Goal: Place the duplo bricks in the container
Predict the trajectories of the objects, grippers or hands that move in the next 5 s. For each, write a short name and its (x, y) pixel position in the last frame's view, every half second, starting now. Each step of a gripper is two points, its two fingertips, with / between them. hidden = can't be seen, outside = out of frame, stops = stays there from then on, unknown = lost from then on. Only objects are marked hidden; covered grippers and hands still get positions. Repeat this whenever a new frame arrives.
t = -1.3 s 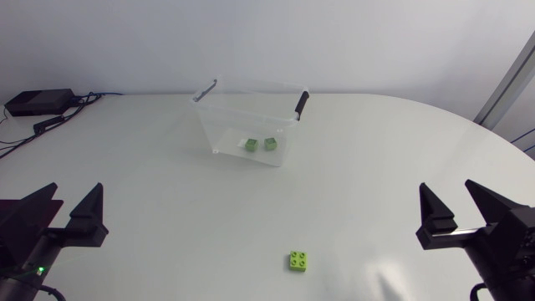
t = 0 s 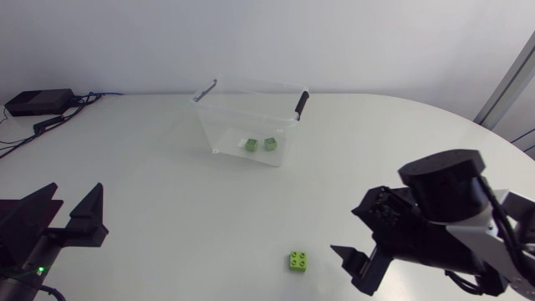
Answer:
green duplo brick: (298, 261) (298, 261) (298, 261) (299, 258) (301, 253) (303, 248) (307, 240) (308, 238) (309, 213) (304, 170) (273, 97)
robot's right gripper: (331, 254)/(354, 216) (306, 274)/(319, 233) (295, 285)/(305, 244) (290, 274)/(296, 250) (300, 263)/(303, 252) (298, 278)/(305, 246) (299, 268)/(310, 235) (305, 254)/(319, 225) (303, 247)/(309, 236) (298, 167)/(306, 157) (274, 96)/(291, 86)

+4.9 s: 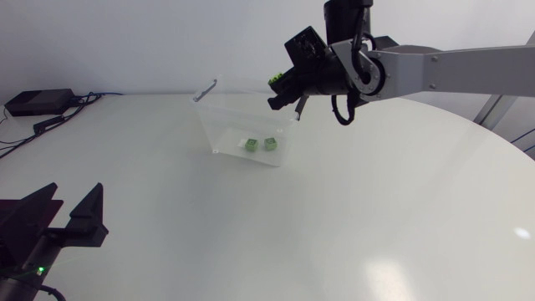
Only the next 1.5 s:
green duplo brick: (278, 83) (255, 154) stops
green duplo brick: (270, 144) (262, 136) stops
robot's right gripper: (272, 90)/(282, 83) (297, 94)/(326, 81) (368, 72)/(412, 59) (414, 146)/(468, 138)

